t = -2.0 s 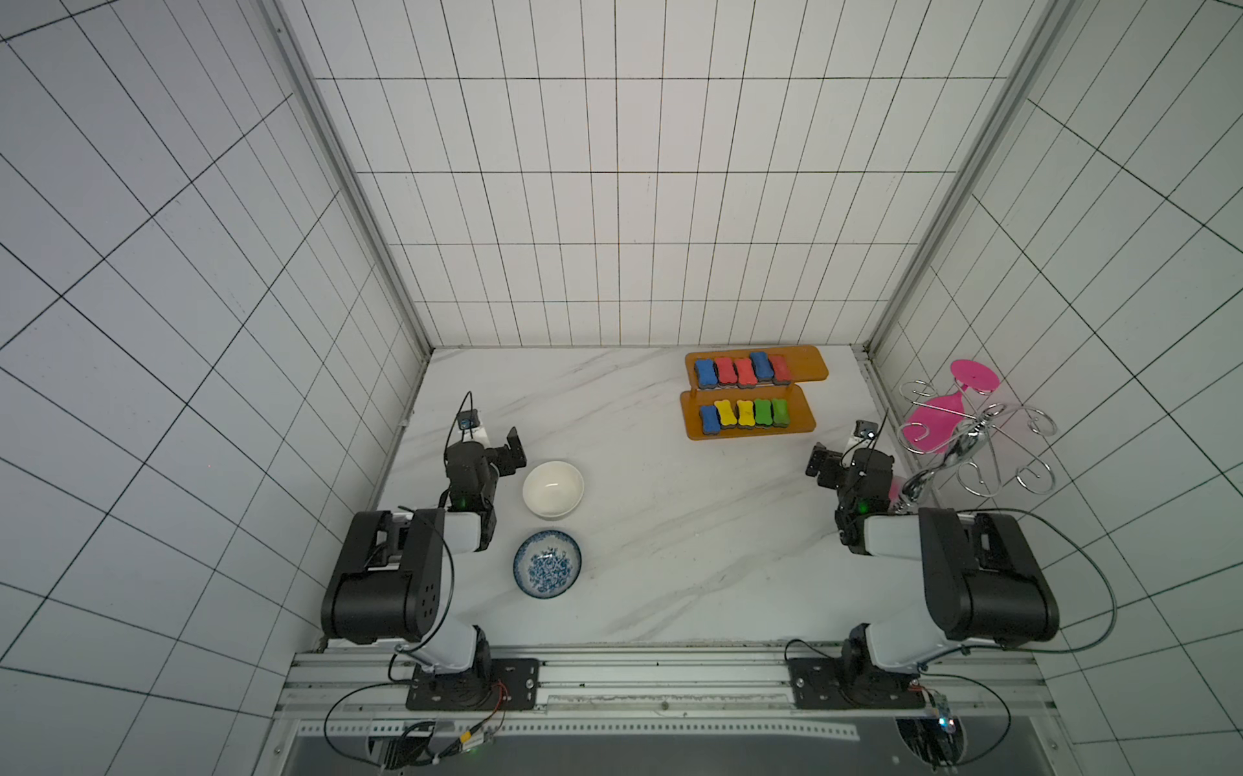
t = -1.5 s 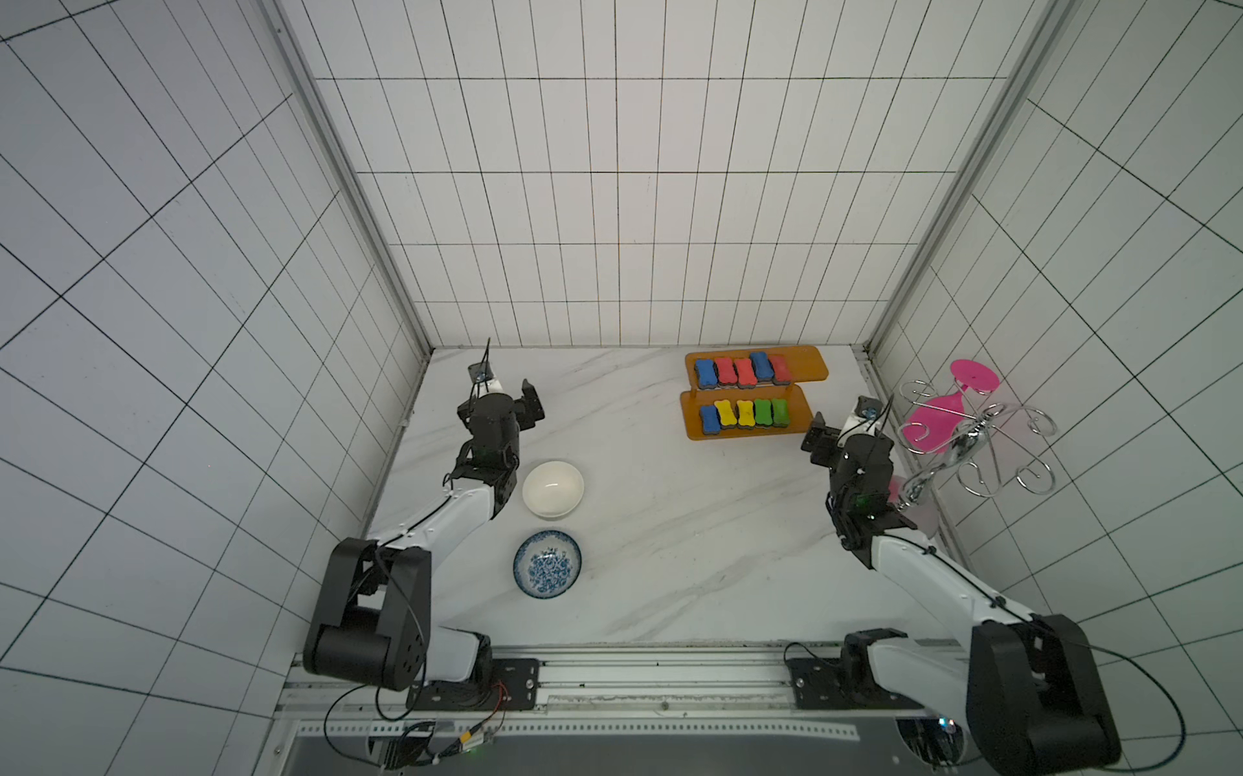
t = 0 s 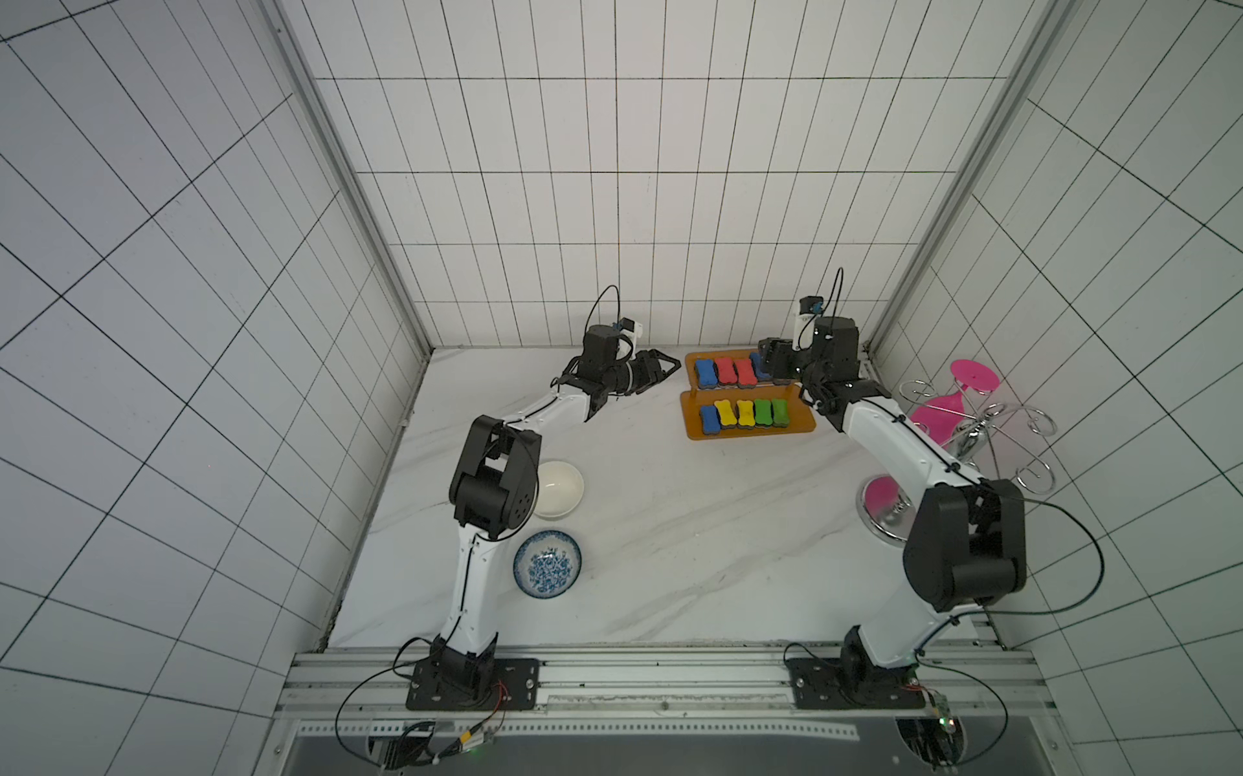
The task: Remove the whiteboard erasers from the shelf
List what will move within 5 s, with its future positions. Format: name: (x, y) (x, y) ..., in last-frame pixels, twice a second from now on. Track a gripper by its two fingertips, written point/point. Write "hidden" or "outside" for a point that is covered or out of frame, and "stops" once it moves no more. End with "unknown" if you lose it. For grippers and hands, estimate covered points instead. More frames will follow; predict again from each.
orange two-tier shelf: (752, 392) (752, 392) (752, 392) (747, 392) (722, 390) (703, 387) (699, 386) (695, 391) (693, 405) (692, 412) (690, 418)
red eraser: hidden hidden hidden (775, 368) (749, 365) (727, 363) (723, 363) (719, 368) (718, 384) (716, 390) (714, 397)
blue eraser: (761, 365) (761, 365) (761, 365) (756, 364) (731, 363) (709, 361) (705, 361) (701, 366) (699, 380) (697, 386) (695, 393)
red eraser: (746, 371) (746, 371) (746, 371) (741, 370) (714, 367) (693, 367) (689, 367) (683, 370) (681, 384) (679, 391) (677, 399)
red eraser: (726, 371) (726, 371) (726, 371) (721, 370) (695, 369) (674, 367) (670, 367) (664, 370) (662, 384) (659, 391) (656, 399)
blue eraser: (705, 372) (705, 372) (705, 372) (700, 372) (677, 371) (655, 369) (651, 369) (646, 372) (642, 386) (640, 393) (637, 401)
blue eraser: (709, 419) (709, 419) (709, 419) (704, 418) (681, 416) (662, 414) (658, 413) (654, 418) (650, 430) (647, 438) (645, 447)
yellow eraser: (726, 413) (726, 413) (726, 413) (722, 413) (698, 410) (679, 408) (676, 407) (670, 411) (668, 425) (666, 433) (664, 441)
yellow eraser: (746, 413) (746, 413) (746, 413) (741, 413) (717, 410) (697, 406) (693, 405) (689, 411) (687, 426) (685, 434) (683, 441)
green eraser: (763, 411) (763, 411) (763, 411) (759, 411) (735, 408) (715, 406) (711, 405) (707, 411) (705, 426) (703, 433) (702, 440)
green eraser: (781, 411) (781, 411) (781, 411) (776, 411) (751, 408) (732, 404) (728, 404) (724, 411) (722, 426) (721, 433) (719, 440)
robot's left gripper: (667, 372)/(681, 364) (682, 381)/(694, 373) (690, 379)/(697, 373) (691, 375)/(694, 373) (666, 374)/(669, 371) (636, 373)/(638, 370) (635, 374)/(638, 370) (633, 373)/(635, 371) (629, 391)/(632, 389) (624, 408)/(627, 405) (614, 410)/(620, 405)
robot's right gripper: (762, 343)/(795, 344) (763, 340)/(793, 341) (764, 339)/(792, 339) (764, 341)/(792, 342) (772, 329)/(801, 331) (763, 338)/(791, 342) (748, 348)/(765, 354) (754, 356)/(764, 359) (756, 378)/(766, 381) (755, 393)/(765, 396) (757, 395)/(774, 398)

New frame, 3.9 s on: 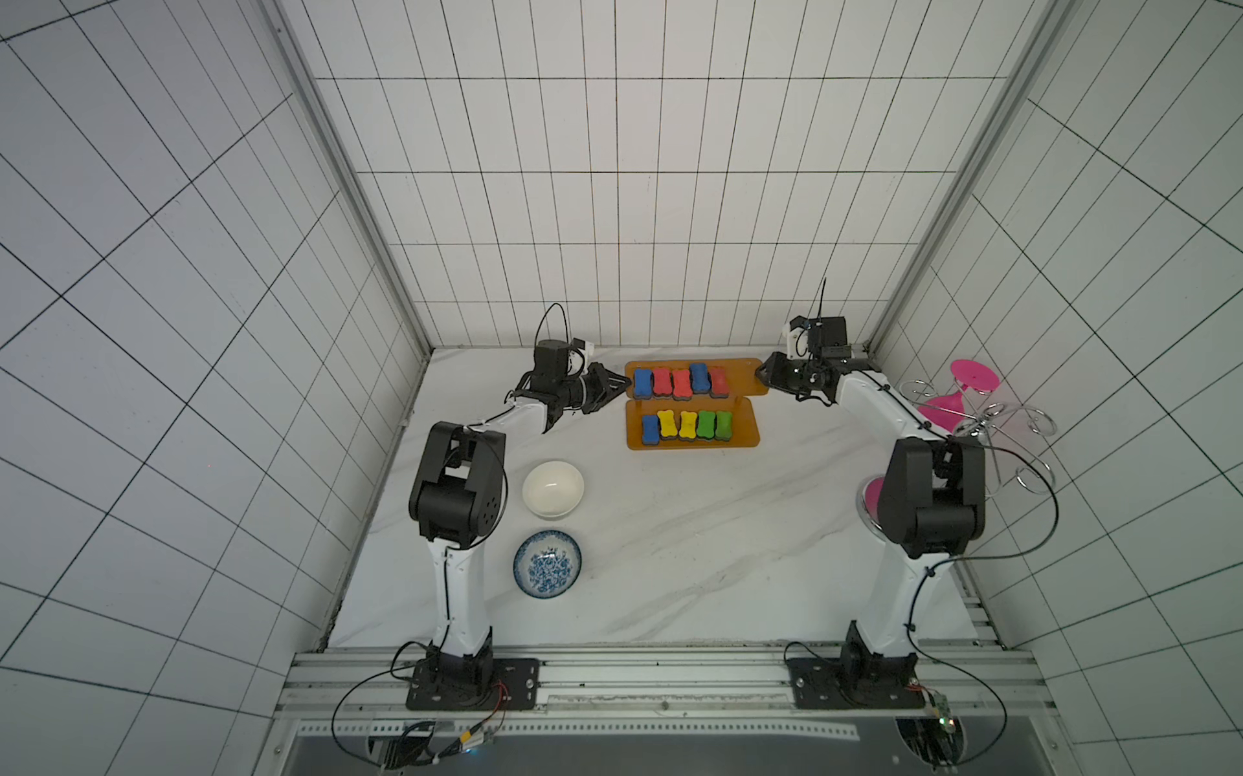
robot's left gripper: (629, 386)/(632, 383) (625, 407)/(627, 404) (619, 409)/(624, 405) (583, 403)/(597, 397) (577, 418)/(606, 415) stops
robot's right gripper: (755, 372)/(764, 375) (755, 392)/(765, 395) (755, 396)/(770, 399) (737, 375)/(759, 377) (705, 388)/(731, 385) (709, 392)/(733, 389) (729, 388)/(753, 386) (707, 389)/(732, 387) (707, 396)/(730, 394) (714, 397)/(737, 395) (719, 397)/(734, 396)

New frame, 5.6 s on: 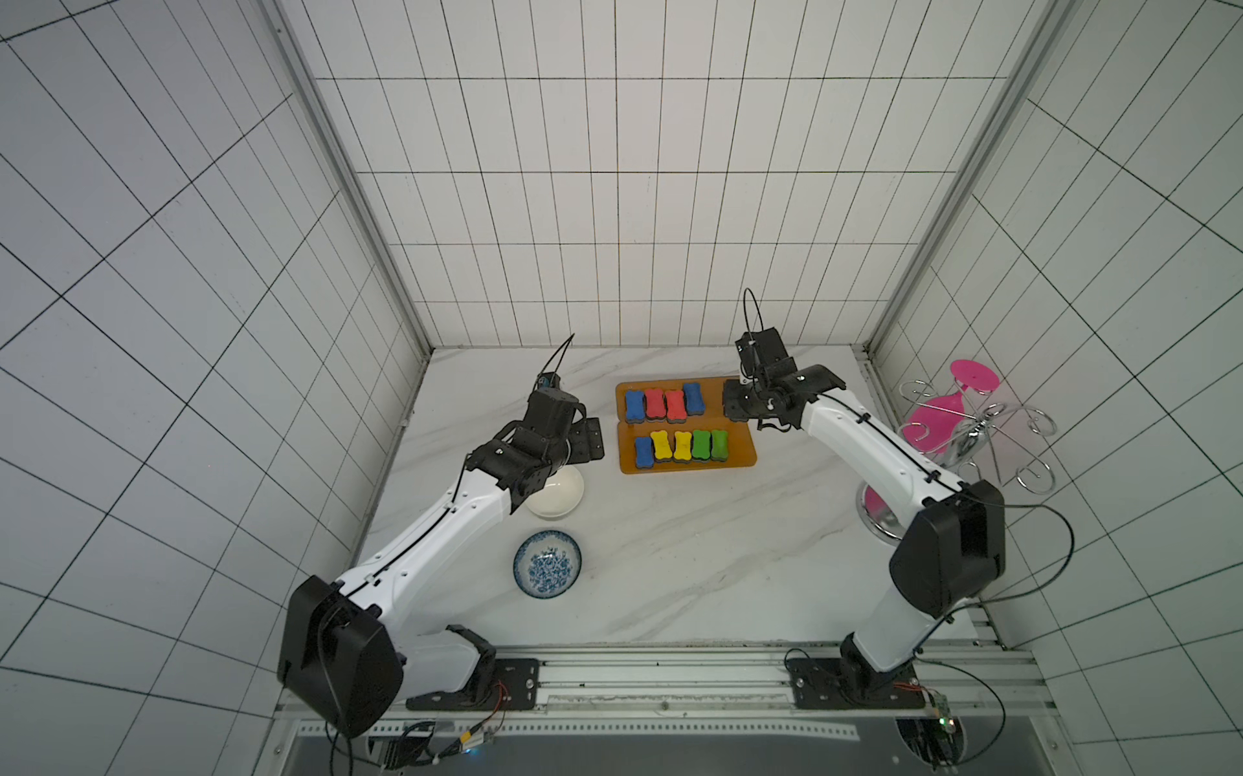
robot's left gripper: (550, 436)/(597, 431) (543, 438)/(592, 430) (547, 440)/(596, 434) (550, 442)/(599, 437) (550, 443)/(599, 437) (551, 442)/(599, 437) (560, 435)/(608, 429) (579, 427)/(622, 422) stops
robot's right gripper: (729, 401)/(743, 401) (738, 486)/(752, 486) (742, 564)/(757, 563) (748, 593)/(764, 593) (745, 600)/(764, 600) (746, 601)/(773, 600) (727, 508)/(753, 508) (707, 395)/(730, 394) (692, 387)/(717, 384) stops

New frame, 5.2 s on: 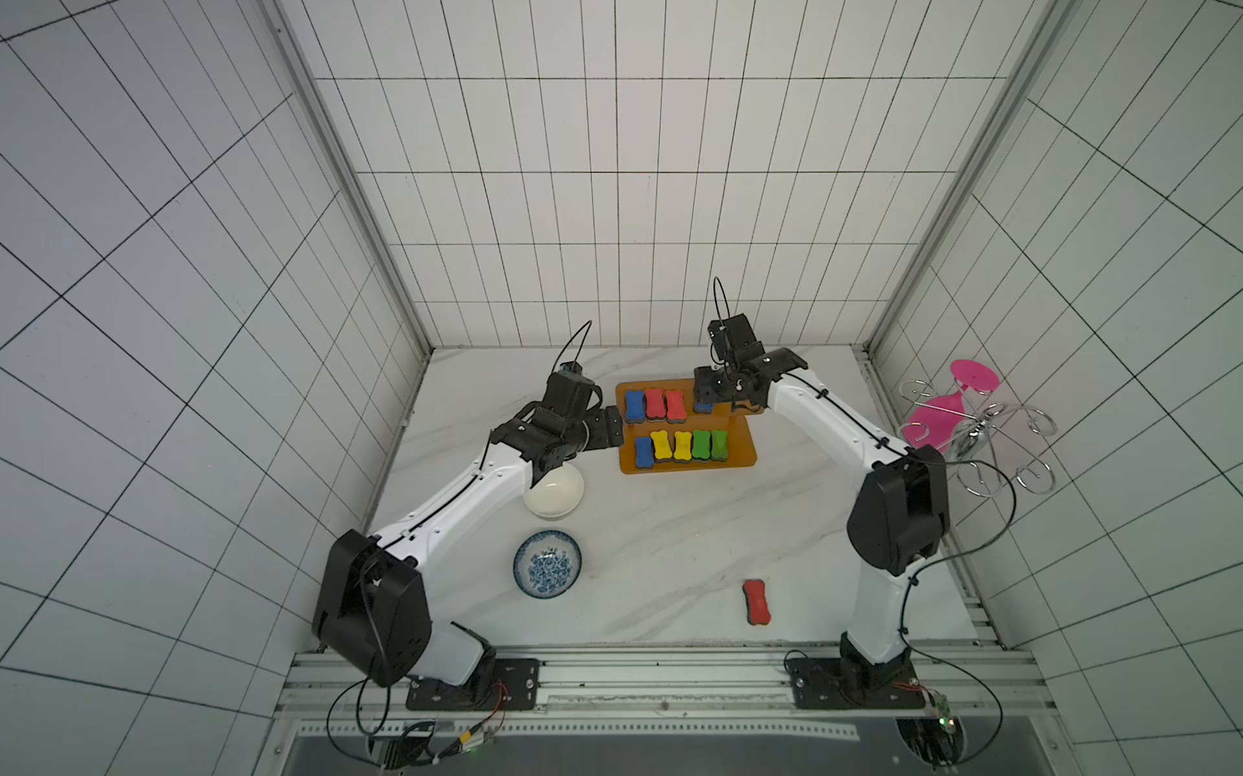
robot's left gripper: (577, 428)/(620, 422) (574, 432)/(617, 424) (574, 432)/(617, 425) (574, 432)/(617, 425) (572, 434)/(615, 426) (570, 434)/(613, 426) (563, 445)/(607, 437) stops
robot's right gripper: (699, 386)/(723, 384) (694, 369)/(722, 372) (695, 387)/(720, 388) (697, 391)/(718, 392) (700, 391)/(712, 391) (704, 396)/(716, 397) (704, 474)/(717, 473) (716, 576)/(729, 575) (719, 595)/(733, 595) stops

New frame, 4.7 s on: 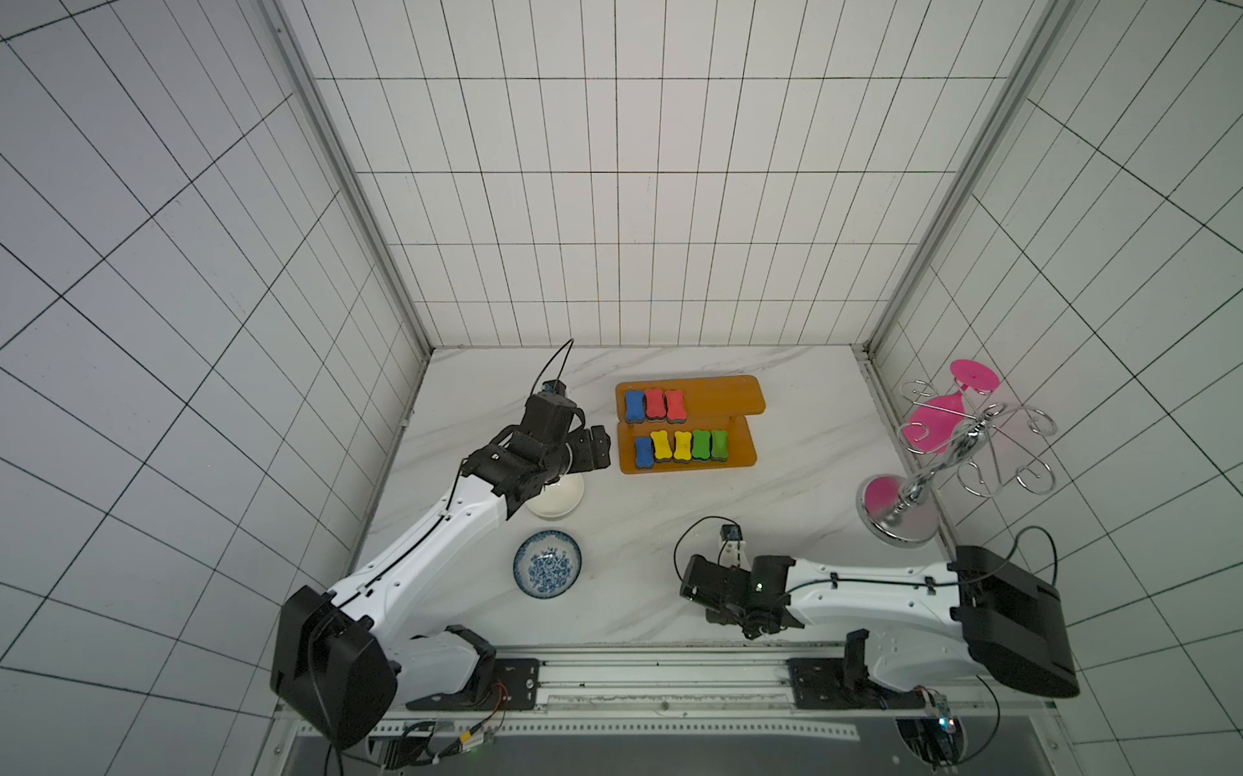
red eraser: (676, 404) (676, 404) (676, 404) (676, 404) (676, 404) (676, 404) (681, 404) (686, 405) (686, 405) (688, 408) (697, 417)
robot's left gripper: (564, 448)/(608, 441) (565, 448)/(608, 442) (567, 448)/(610, 442) (580, 430)/(618, 426) (591, 437)/(633, 448) (593, 437)/(638, 456) (593, 434)/(638, 453) (590, 434)/(636, 451) (588, 434)/(635, 449) stops
robot's right gripper: (719, 598)/(733, 598) (717, 604)/(737, 603) (714, 578)/(739, 576) (699, 438)/(722, 439) (676, 391)/(700, 391) (668, 396)/(691, 395) (672, 400)/(693, 398) (679, 380)/(708, 380) (671, 398)/(700, 397) (678, 400)/(692, 400) (693, 430)/(708, 430)

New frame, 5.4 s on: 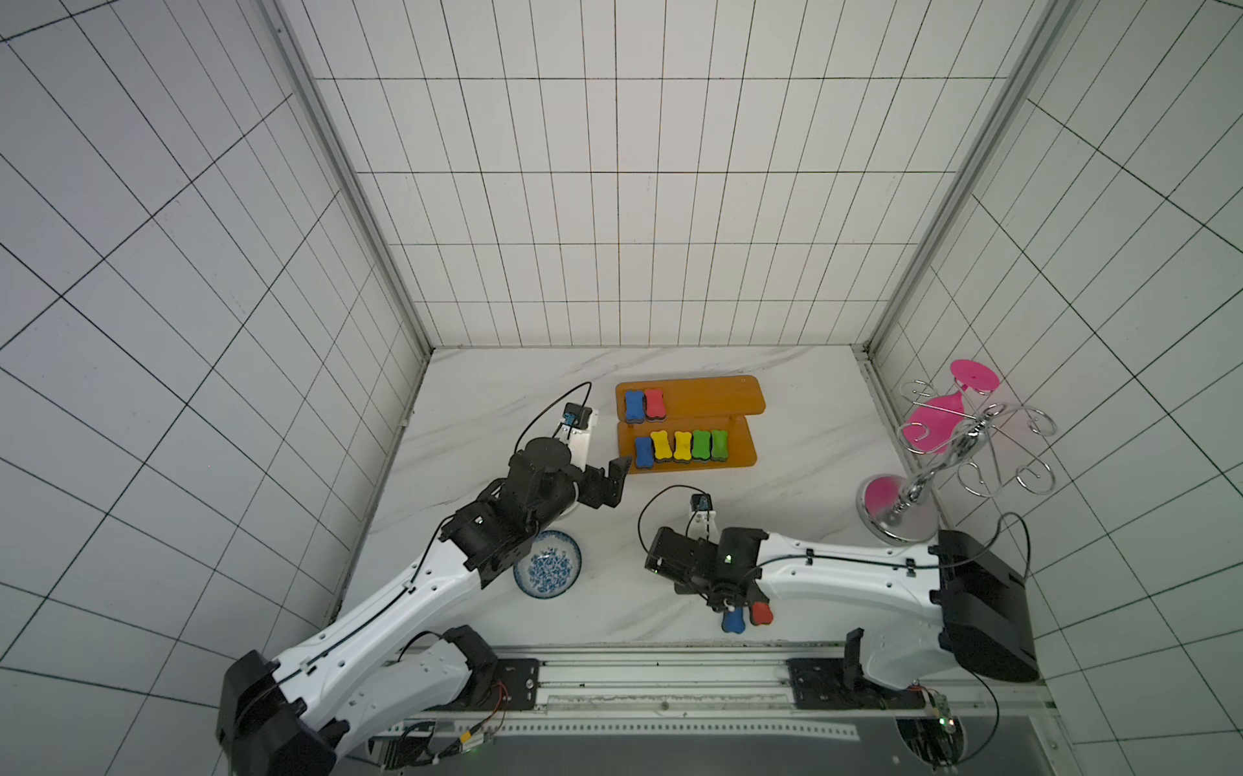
robot's right gripper: (690, 563)/(706, 563) (700, 588)/(715, 590) (707, 596)/(722, 598) (708, 599)/(727, 601) (701, 597)/(726, 598) (704, 583)/(727, 581) (724, 603)/(746, 600) (733, 610)/(756, 610) (728, 609)/(750, 610) stops

